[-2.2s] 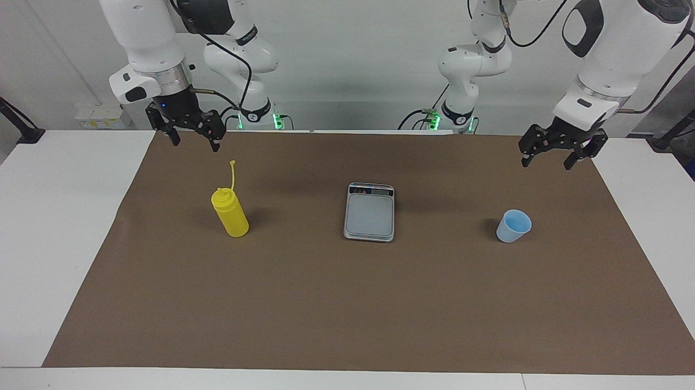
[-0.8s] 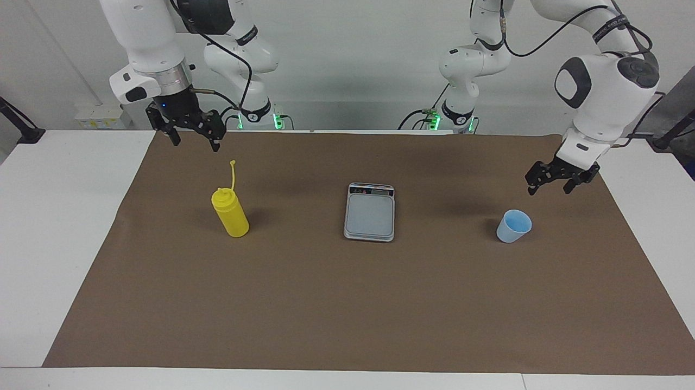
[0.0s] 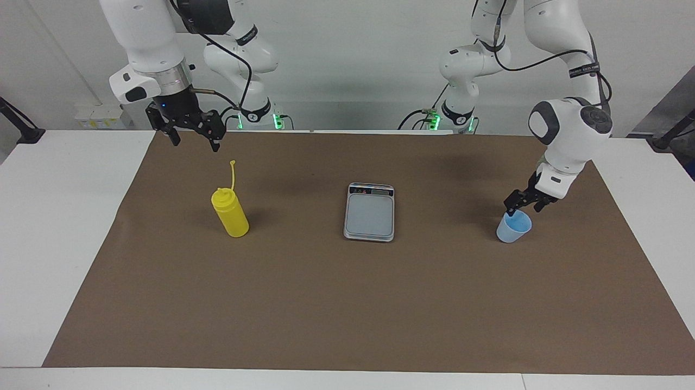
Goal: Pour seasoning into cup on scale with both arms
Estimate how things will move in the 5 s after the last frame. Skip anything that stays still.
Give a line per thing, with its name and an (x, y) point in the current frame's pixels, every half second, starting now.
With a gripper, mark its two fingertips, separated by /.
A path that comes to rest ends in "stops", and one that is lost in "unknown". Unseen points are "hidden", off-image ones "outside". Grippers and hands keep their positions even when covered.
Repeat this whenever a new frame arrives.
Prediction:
blue plastic cup: (514, 225) (516, 227) (516, 230) (516, 230) (516, 230) (518, 228) (483, 218) (415, 203) (378, 204) (371, 208) (372, 208)
robot's left gripper: (512, 215)/(538, 210) (510, 220)/(533, 215) (517, 220)/(543, 214) (521, 224)/(546, 218) (517, 230)/(531, 226) (530, 230)/(530, 230) (500, 221)/(501, 221) (420, 205)/(421, 205) (386, 206)/(387, 206) (382, 210)/(383, 210) (378, 213)/(395, 212)

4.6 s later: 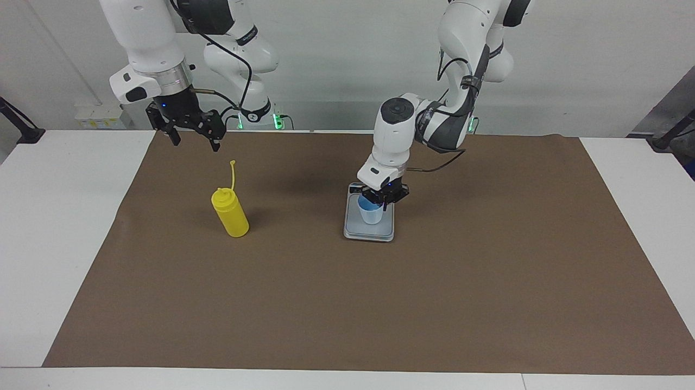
yellow squeeze bottle: (230, 211) (230, 211) (230, 211) (230, 211) (230, 211) (230, 211) (230, 211) (232, 211) (237, 212) (255, 213) (283, 215)
robot's left gripper: (381, 211)/(383, 211) (384, 214)/(408, 212) (436, 206)/(470, 203) (493, 186)/(530, 185) (525, 167)/(564, 168) (523, 161)/(561, 163) (530, 150)/(568, 152) (528, 150)/(566, 152) (531, 151)/(568, 152) stops
robot's right gripper: (179, 143)/(215, 148) (178, 143)/(214, 149) (172, 143)/(190, 159) (171, 159)/(173, 183) (186, 188)/(186, 214) (204, 195)/(205, 221) (216, 198)/(216, 223) (229, 201)/(229, 225) (240, 207)/(242, 224) (258, 210)/(258, 227) (283, 213)/(284, 230)

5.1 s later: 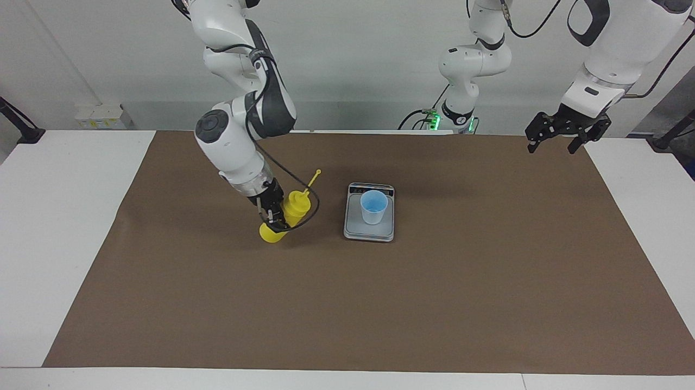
yellow squeeze bottle: (287, 216) (304, 222) (312, 225) (320, 225) (329, 222) (334, 219) (336, 218) (337, 220) (331, 224) (324, 218) (319, 214)
robot's right gripper: (286, 213)/(287, 230) (302, 220)/(305, 235) (306, 224)/(314, 238) (316, 222)/(328, 235) (321, 226)/(334, 237) (326, 218)/(342, 228) (328, 218)/(344, 229) (328, 220)/(344, 230) (323, 225)/(338, 235) (317, 218)/(327, 230) (320, 210)/(321, 225)

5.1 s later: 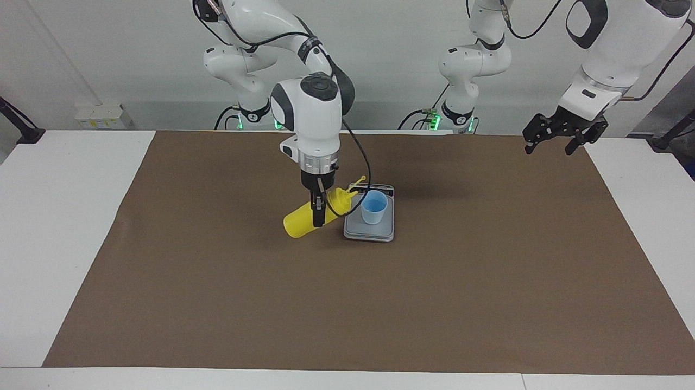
yellow squeeze bottle: (318, 213) (290, 216) (252, 212) (220, 213) (205, 210) (203, 216) stops
robot's right gripper: (316, 211)/(317, 226) (288, 213)/(287, 230) (252, 211)/(251, 228) (226, 210)/(224, 226) (213, 207)/(210, 222) (205, 203)/(199, 227) (188, 191)/(184, 214) (205, 176)/(222, 193) (190, 167)/(224, 175) (176, 150)/(213, 157) (174, 152)/(210, 158)

